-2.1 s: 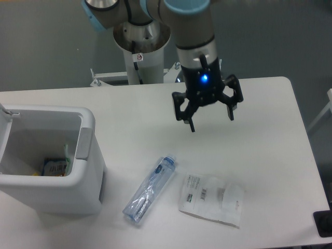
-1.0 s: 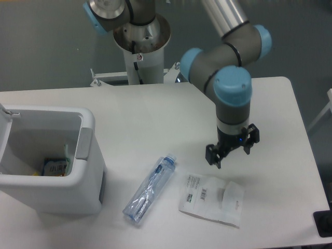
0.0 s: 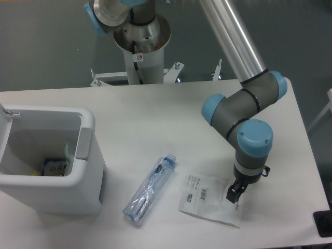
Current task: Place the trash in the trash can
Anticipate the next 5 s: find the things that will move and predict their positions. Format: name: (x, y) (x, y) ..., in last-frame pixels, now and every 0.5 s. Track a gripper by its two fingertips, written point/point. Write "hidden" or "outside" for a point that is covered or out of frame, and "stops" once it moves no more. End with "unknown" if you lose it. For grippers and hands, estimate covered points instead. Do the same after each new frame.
white plastic pouch: (212, 200) (212, 200) (212, 200) (212, 200) (212, 200) (212, 200) (211, 200) (210, 202) (213, 209) (220, 219) (227, 229)
gripper: (252, 178)/(236, 199) (249, 179)/(235, 201) (245, 183)/(230, 205) (243, 184)/(229, 206) (244, 185)/(229, 207) (242, 186)/(227, 208) (241, 188)/(228, 206) (238, 192)/(231, 204) (235, 199)/(235, 199) (247, 196)/(247, 196) (239, 200)/(239, 200)

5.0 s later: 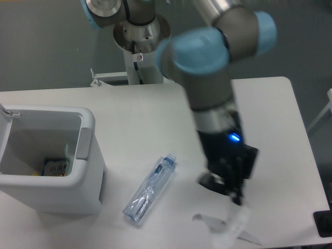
white plastic pouch: (227, 229) (149, 204) (88, 171) (32, 146) (34, 148) (31, 134) (34, 146) (47, 159) (52, 164) stops
gripper: (239, 200)/(239, 200) (149, 159)/(149, 159) (75, 103)/(75, 103) (27, 100)/(27, 100) (22, 106)/(22, 106) (18, 95)/(18, 95) (22, 115)/(22, 115) (64, 137)/(32, 136) (133, 121)/(91, 130) (197, 139)/(166, 158) (195, 167)/(162, 173)

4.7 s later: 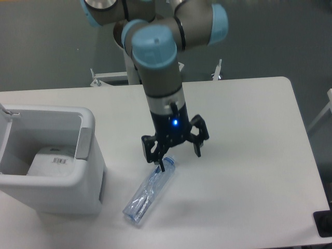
gripper: (199, 155)/(167, 169) (192, 172)/(161, 174) (183, 175)/(157, 166) (171, 179)/(145, 168) (166, 204)/(140, 193) (157, 206)/(132, 195) (156, 208)/(131, 197) (156, 209)/(132, 199) (153, 209)/(135, 201) stops

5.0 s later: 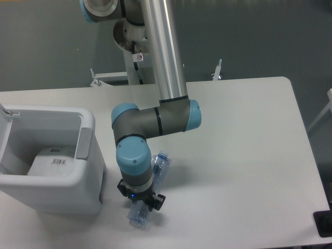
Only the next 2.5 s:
clear plastic bottle: (149, 190) (151, 189) (166, 186) (151, 168) (81, 152) (29, 162)
gripper: (152, 208)/(136, 202) (154, 209)/(138, 202) (188, 204)/(165, 203) (186, 169)/(153, 174) (78, 164)/(44, 161) (15, 177)/outside

